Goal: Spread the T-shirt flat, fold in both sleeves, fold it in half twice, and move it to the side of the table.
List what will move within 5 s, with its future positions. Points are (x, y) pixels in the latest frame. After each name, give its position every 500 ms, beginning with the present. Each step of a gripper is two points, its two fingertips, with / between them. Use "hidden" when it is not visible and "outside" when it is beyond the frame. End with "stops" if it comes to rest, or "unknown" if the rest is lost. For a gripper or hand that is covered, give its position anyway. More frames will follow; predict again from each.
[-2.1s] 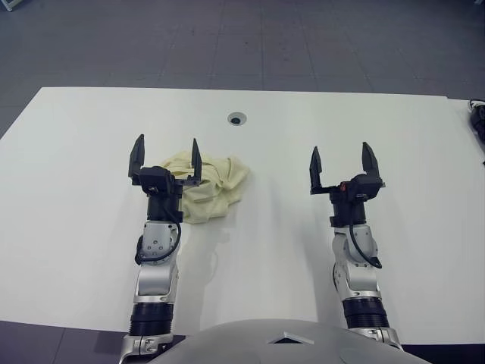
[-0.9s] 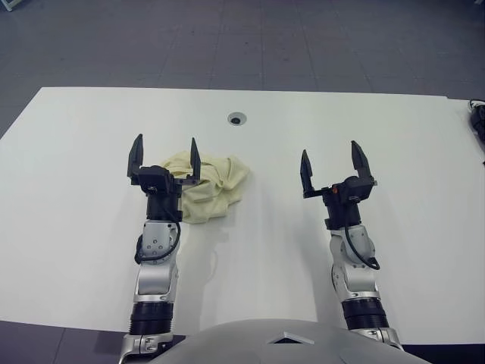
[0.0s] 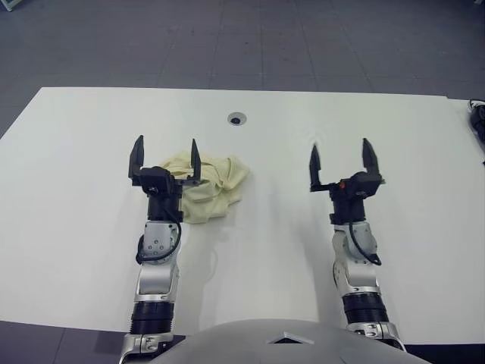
left gripper: (142, 135)/(193, 138) (116, 130)/(171, 127) (118, 128)/(174, 126) (121, 129)/(175, 127) (110, 122)/(169, 123) (46, 81)/(126, 96) (66, 99)/(134, 121) (107, 132)/(156, 158) (143, 160)/(172, 187) (157, 166)/(169, 180) (161, 157)/(163, 168)
right gripper: (314, 144)/(365, 137) (227, 202)/(248, 165) (218, 195)/(232, 162) (221, 183)/(229, 167) (225, 179)/(226, 173) (228, 178)/(226, 170) (230, 175)/(227, 166) (231, 172)/(228, 162) (231, 170)/(228, 159) (229, 172)/(225, 161) (238, 164)/(235, 153)

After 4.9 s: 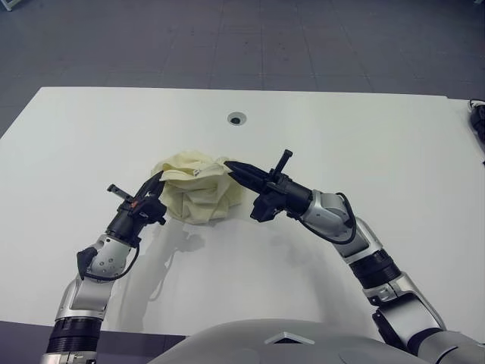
pale yellow T-shirt: (201, 186) (226, 147) (266, 77) (270, 132) (263, 199) (264, 221) (265, 234) (265, 234) (267, 238) (270, 242) (271, 246)
left gripper: (163, 171)/(165, 180) (158, 131)/(159, 143) outside (230, 232)/(230, 235) (230, 235)/(229, 247) (229, 241)/(226, 268) (229, 215)/(225, 251) (231, 141)/(227, 180) (242, 126)/(237, 166) (253, 111)/(248, 151) (274, 115)/(268, 154)
right gripper: (228, 173)/(224, 162) (258, 145)/(257, 135) outside (311, 227)/(308, 219) (310, 225)/(310, 208) (309, 221)/(313, 190) (304, 206)/(309, 168) (296, 174)/(297, 137) (312, 181)/(316, 143) (328, 188)/(335, 149) (346, 198)/(356, 158)

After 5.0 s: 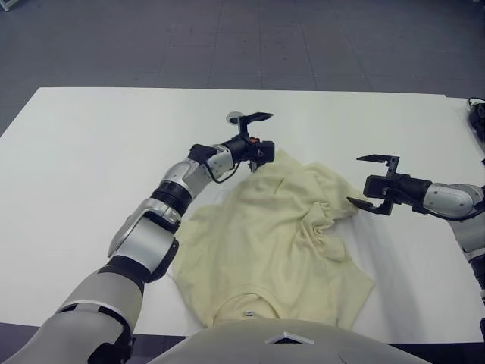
pale yellow T-shirt: (271, 246) (268, 243) (257, 233) stops
left gripper: (274, 115)/(268, 154) (278, 133)/(272, 170) (213, 110)/(219, 146) (161, 73)/(199, 108) (129, 145)/(174, 156) (118, 256)/(155, 239) (145, 240)/(162, 233) (149, 239)/(154, 237) (147, 232)/(153, 230) (140, 238)/(156, 230) (138, 241)/(157, 232)
right gripper: (346, 198)/(356, 158) (352, 187)/(361, 150) (345, 155)/(361, 118) (330, 129)/(368, 88) (340, 121)/(394, 83) (360, 124)/(423, 91) (356, 126)/(419, 91) (357, 127)/(418, 93) (355, 127)/(417, 93) (353, 128)/(414, 93) (352, 129)/(413, 94)

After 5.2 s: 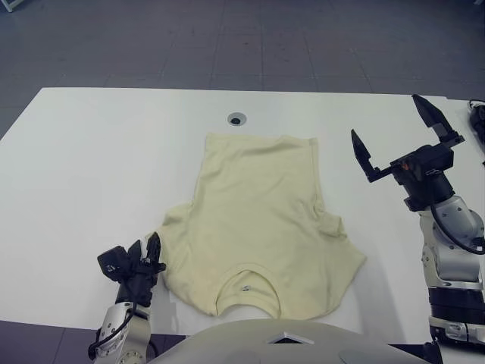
pale yellow T-shirt: (256, 231) (256, 231) (258, 231) (268, 230) (268, 230) (267, 230) stops
left gripper: (139, 240)/(155, 232) (151, 238)/(153, 237) (156, 220)/(160, 218) (218, 234)/(222, 235) (229, 244)/(233, 247) (226, 241)/(240, 250) (180, 215)/(211, 222) (136, 193)/(179, 193) (139, 196)/(181, 197) (148, 200)/(189, 202) (149, 199)/(191, 204)
right gripper: (352, 129)/(412, 94) (350, 129)/(411, 94) (349, 128)/(410, 93) (346, 130)/(405, 95) (348, 133)/(406, 99) (355, 186)/(391, 156) (355, 244)/(370, 217) (354, 265)/(361, 245) (361, 260)/(363, 252) (357, 256)/(358, 252) (333, 253)/(335, 245)

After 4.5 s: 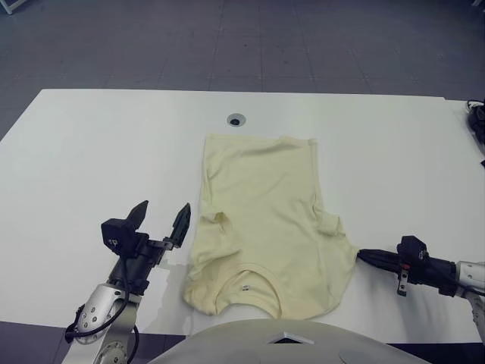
pale yellow T-shirt: (266, 230) (263, 229) (261, 229) (258, 228) (258, 229) (258, 230) (258, 231) (259, 235) (259, 241) (260, 246) (258, 243)
left gripper: (148, 200)/(189, 202) (149, 199)/(191, 204) (150, 199)/(192, 205) (154, 203)/(189, 217) (172, 233)/(172, 266) (204, 253)/(193, 284) (211, 251)/(201, 284) (206, 271)/(199, 296) (200, 296)/(195, 311) (194, 322)/(191, 327) (177, 277)/(174, 285)
right gripper: (357, 256)/(358, 252) (333, 253)/(335, 245) (310, 250)/(311, 238) (298, 251)/(301, 232) (334, 281)/(336, 245) (326, 304)/(320, 270) (314, 303)/(309, 282) (319, 303)/(313, 288) (328, 304)/(322, 293) (336, 305)/(330, 297) (347, 274)/(339, 265)

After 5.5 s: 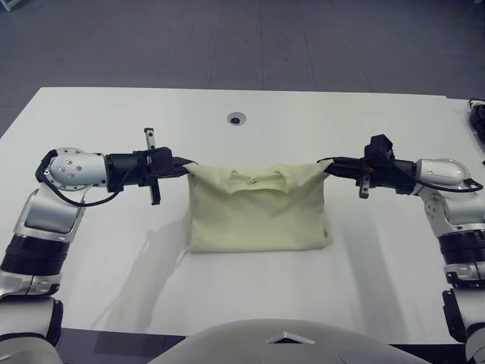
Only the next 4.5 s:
pale yellow T-shirt: (258, 208) (258, 196) (254, 193) (255, 200) (265, 221) (262, 232) (247, 231) stops
left gripper: (197, 162)/(194, 168) (204, 149)/(202, 155) (166, 118)/(186, 132) (145, 99)/(180, 122) (150, 102)/(191, 132) (160, 109)/(201, 143) (170, 151)/(198, 187) (177, 220)/(182, 257) (195, 261)/(192, 286) (201, 279)/(199, 290)
right gripper: (322, 169)/(318, 162) (318, 158)/(316, 151) (292, 160)/(299, 138) (280, 179)/(287, 146) (287, 222)/(280, 185) (277, 245)/(268, 205) (272, 250)/(274, 204) (302, 273)/(300, 227) (297, 289)/(291, 260) (289, 292)/(286, 280)

